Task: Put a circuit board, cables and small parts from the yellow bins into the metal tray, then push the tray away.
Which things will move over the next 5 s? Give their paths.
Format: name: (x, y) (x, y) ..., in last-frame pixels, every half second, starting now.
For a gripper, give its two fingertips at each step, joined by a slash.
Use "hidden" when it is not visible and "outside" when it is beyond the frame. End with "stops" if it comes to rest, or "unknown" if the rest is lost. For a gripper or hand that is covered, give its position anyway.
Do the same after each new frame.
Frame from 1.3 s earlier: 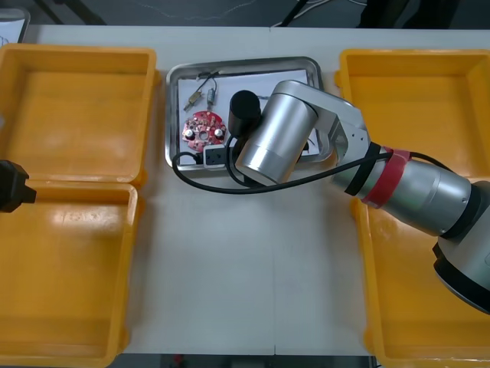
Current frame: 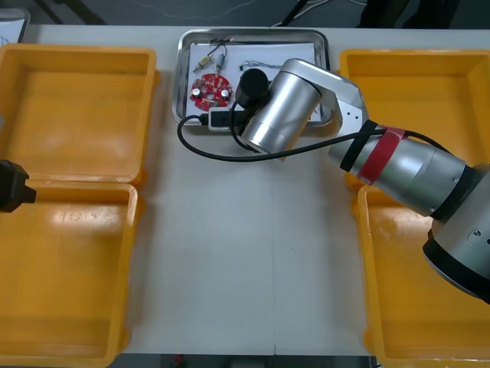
robot's right gripper: (256, 127)/(257, 122) (254, 120)/(255, 114) (254, 127)/(254, 106) (265, 139)/(265, 116) (269, 134)/(271, 109) (285, 129)/(296, 103) (355, 144)/(377, 126) (418, 156)/(447, 148) (469, 182)/outside (485, 205)/outside outside

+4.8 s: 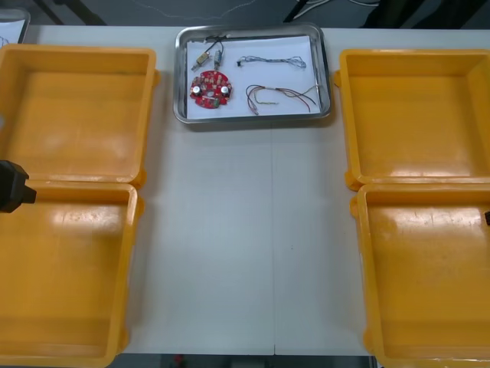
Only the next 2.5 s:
robot's right gripper: (488, 221)/outside (486, 228)/outside (472, 214)/outside stops

